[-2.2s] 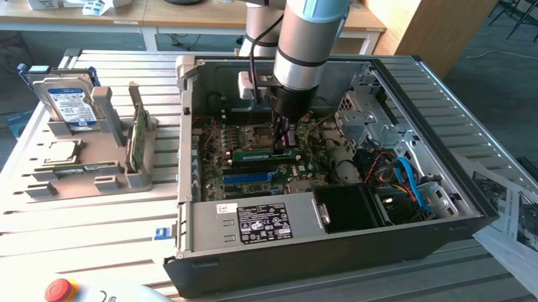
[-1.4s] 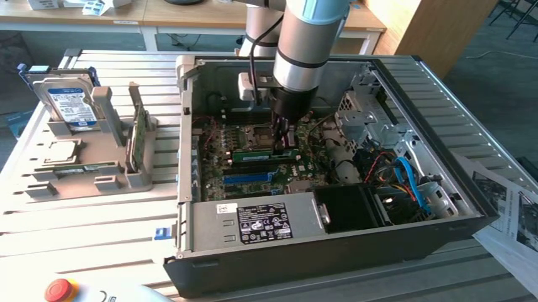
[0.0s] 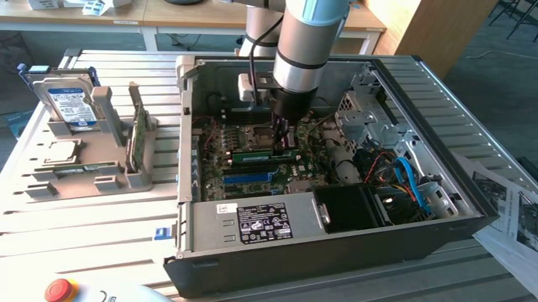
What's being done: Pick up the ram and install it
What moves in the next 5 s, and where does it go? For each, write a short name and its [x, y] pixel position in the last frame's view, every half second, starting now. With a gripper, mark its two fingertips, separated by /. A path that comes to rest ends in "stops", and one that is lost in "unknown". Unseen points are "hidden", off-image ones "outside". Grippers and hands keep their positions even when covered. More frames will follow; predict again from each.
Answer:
gripper: [275, 154]/[275, 155] [275, 154]/[275, 155] [275, 154]/[275, 155] [274, 151]/[276, 158] [274, 148]/[277, 161] [274, 148]/[277, 161] [275, 144]/[277, 157] [276, 139]/[279, 151] [277, 132]/[280, 145] [279, 125]/[282, 138] [280, 119]/[283, 132]

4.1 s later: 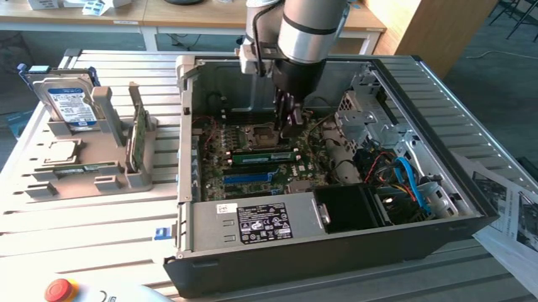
gripper: [277, 131]/[281, 144] [279, 124]/[282, 137] [280, 118]/[284, 131] [282, 112]/[285, 125] [283, 107]/[286, 120] [284, 103]/[287, 116] [284, 103]/[287, 116] [284, 103]/[287, 116] [284, 104]/[287, 116] [284, 107]/[286, 112] [285, 110]/[285, 110]

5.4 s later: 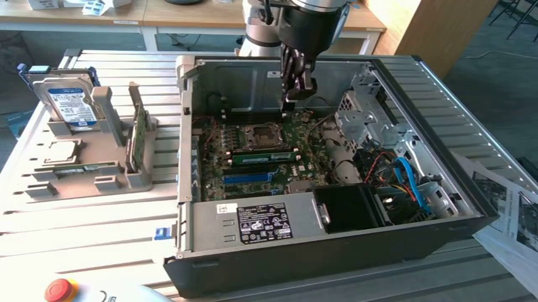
gripper: [285, 110]/[285, 110] [285, 110]/[285, 110] [285, 110]/[285, 110] [287, 110]/[287, 110] [291, 110]/[291, 110] [296, 110]/[296, 110] [302, 110]/[302, 111] [307, 111]/[307, 111] [312, 111]/[312, 111] stops

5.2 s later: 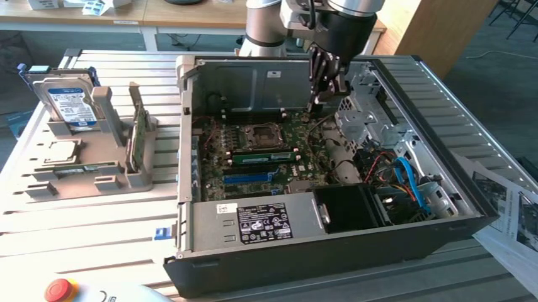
gripper: [313, 111]/[313, 111] [313, 113]/[313, 113] [312, 116]/[312, 116] [311, 119]/[311, 119] [310, 122]/[310, 122] [309, 124]/[309, 124] [308, 128]/[308, 128] [307, 131]/[307, 131] [306, 133]/[306, 133] [306, 136]/[306, 136] [305, 138]/[305, 138]

